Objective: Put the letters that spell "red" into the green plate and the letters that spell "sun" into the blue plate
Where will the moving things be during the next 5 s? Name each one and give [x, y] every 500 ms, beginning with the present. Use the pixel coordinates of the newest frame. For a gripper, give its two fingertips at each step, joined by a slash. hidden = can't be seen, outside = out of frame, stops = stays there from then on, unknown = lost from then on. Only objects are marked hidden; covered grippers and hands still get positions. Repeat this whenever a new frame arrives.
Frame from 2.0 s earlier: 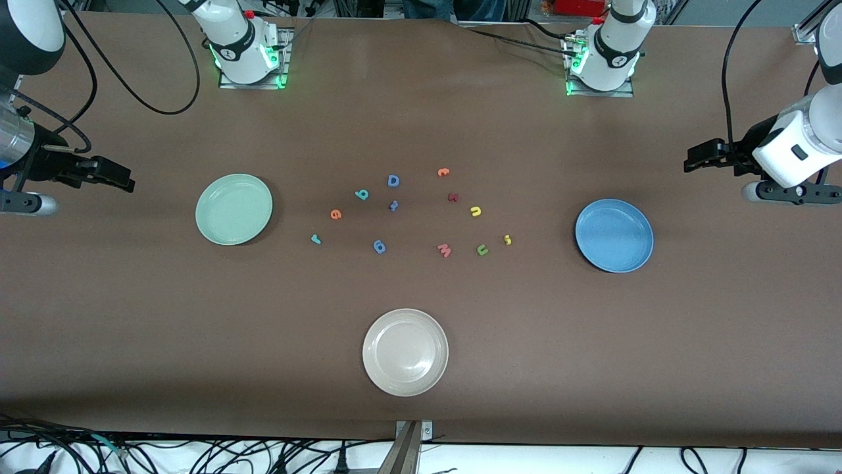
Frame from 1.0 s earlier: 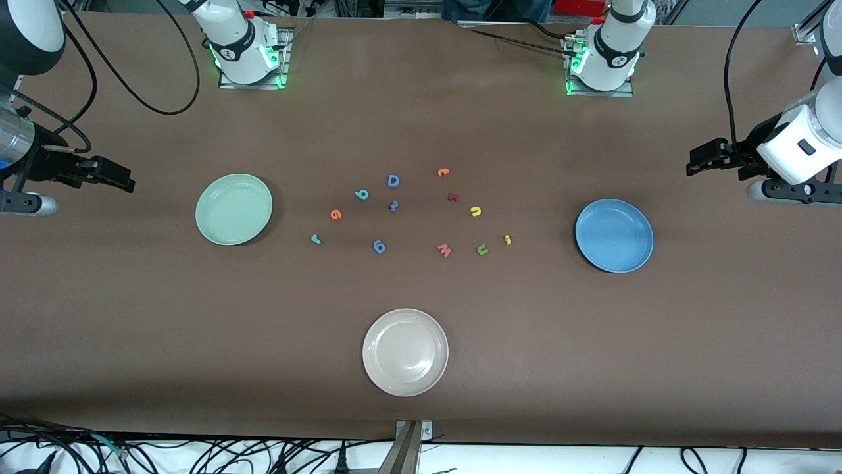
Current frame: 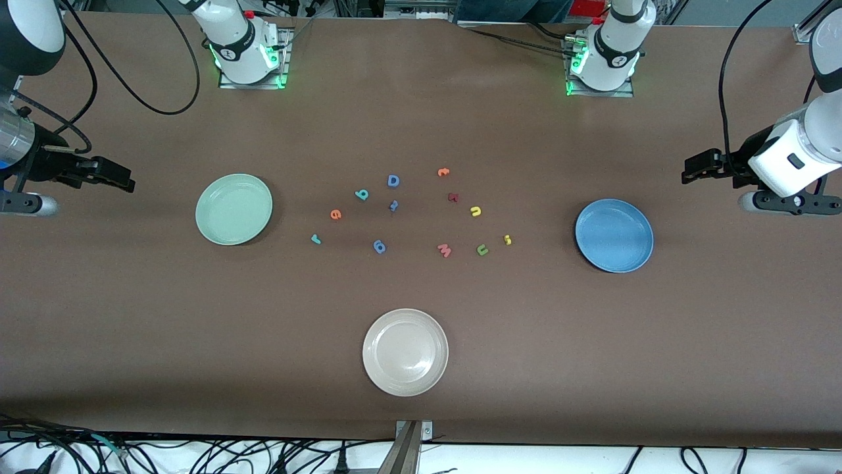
robot's right gripper: [84, 184]/[131, 188] [84, 184]/[131, 188] [84, 185]/[131, 188] [84, 184]/[131, 188] [84, 185]/[131, 188] [84, 184]/[131, 188] [84, 185]/[132, 188] [84, 185]/[132, 188] [84, 185]/[132, 188] [97, 189]/[143, 193] [180, 196]/[222, 207]

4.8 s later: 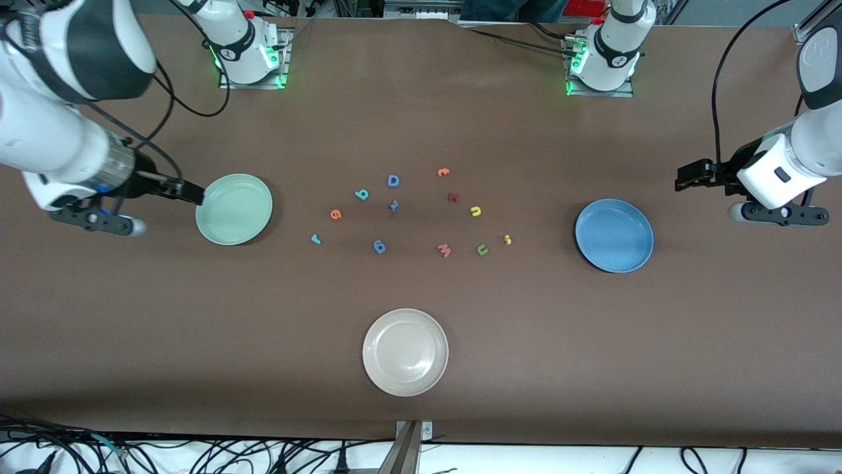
teal letter r: [316, 238] [316, 238] [316, 238] [316, 238] [316, 238] [316, 238] [316, 238] [315, 238] [283, 231] [231, 217] [212, 208]
robot's left gripper: [678, 186]/[724, 190] [677, 186]/[724, 190] [674, 190]/[720, 195] [613, 207]/[657, 213] [534, 230]/[573, 233] [503, 239]/[537, 234] [493, 241]/[524, 235] [495, 241]/[514, 237] [499, 239]/[504, 238] [507, 245]/[511, 244] [555, 234]/[559, 233]
robot's right gripper: [153, 190]/[197, 200] [226, 216]/[264, 227] [264, 226]/[297, 236] [291, 237]/[322, 247] [303, 238]/[331, 246] [308, 238]/[327, 244] [314, 240]/[324, 243] [311, 239]/[321, 242] [273, 228]/[283, 232] [218, 210]/[228, 213] [202, 201]/[212, 204]

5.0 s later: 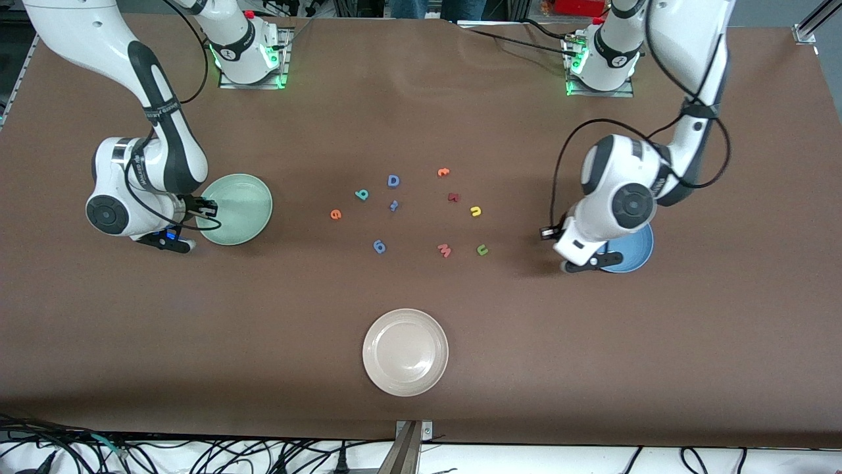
orange letter e: [335, 213] [335, 213] [335, 213] [335, 213] hidden hidden hidden hidden hidden [293, 222] [245, 213]
robot's left gripper: [552, 235]/[556, 234] [620, 227]/[624, 227] [613, 228]/[632, 228] [563, 233]/[597, 230] [507, 247]/[537, 232] [481, 263]/[506, 242] [468, 267]/[493, 246] [465, 264]/[490, 245] [469, 259]/[484, 248] [471, 257]/[480, 251] [502, 256]/[510, 250]
robot's right gripper: [202, 201]/[212, 204] [212, 200]/[225, 204] [218, 203]/[245, 211] [277, 200]/[303, 213] [316, 199]/[342, 218] [318, 205]/[343, 224] [324, 205]/[346, 223] [331, 211]/[343, 221] [333, 213]/[340, 219] [288, 210]/[297, 216] [232, 206]/[242, 210]

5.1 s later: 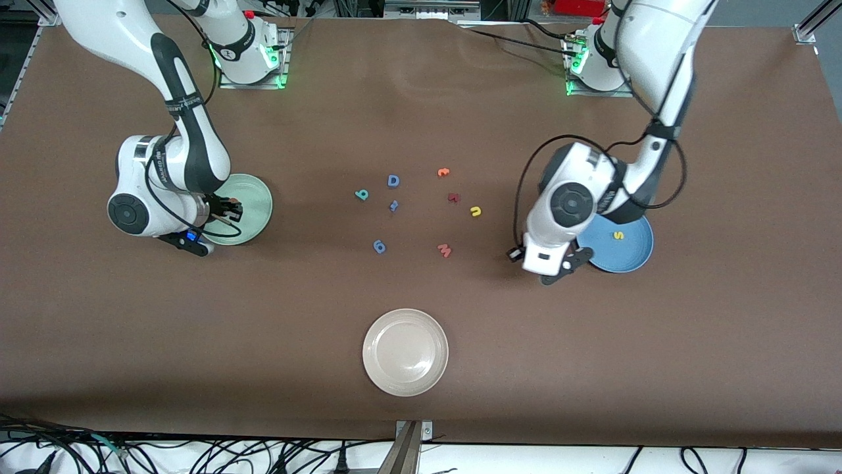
robot's left gripper: [522, 252]/[531, 246] [588, 238]/[598, 236] [601, 237]/[619, 235] [553, 233]/[588, 226] [492, 233]/[522, 219] [468, 218]/[497, 205] [467, 214]/[496, 201] [466, 216]/[493, 203] [467, 212]/[483, 205] [470, 211]/[478, 207] [498, 219]/[506, 216]
robot's right gripper: [229, 202]/[238, 206] [233, 196]/[242, 200] [225, 194]/[251, 205] [276, 189]/[302, 209] [333, 183]/[354, 207] [352, 183]/[371, 207] [358, 185]/[373, 204] [365, 193]/[371, 200] [364, 194]/[369, 201] [316, 194]/[323, 201] [252, 198]/[260, 203]

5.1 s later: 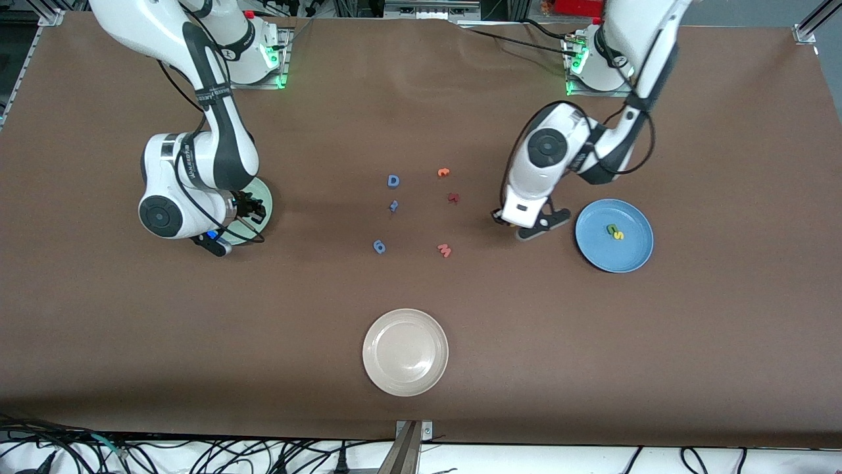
robot's left gripper: [506, 221]/[515, 217] [571, 229]/[581, 227] [608, 235]/[624, 232] [608, 235]/[645, 234] [650, 216]/[690, 220] [687, 201]/[737, 209] [700, 190]/[754, 199] [718, 178]/[774, 186] stops
robot's right gripper: [251, 197]/[259, 203] [249, 195]/[257, 201] [245, 194]/[263, 206] [214, 194]/[245, 215] [146, 204]/[184, 221] [104, 198]/[146, 209] [114, 204]/[157, 211] [101, 210]/[147, 211] stops

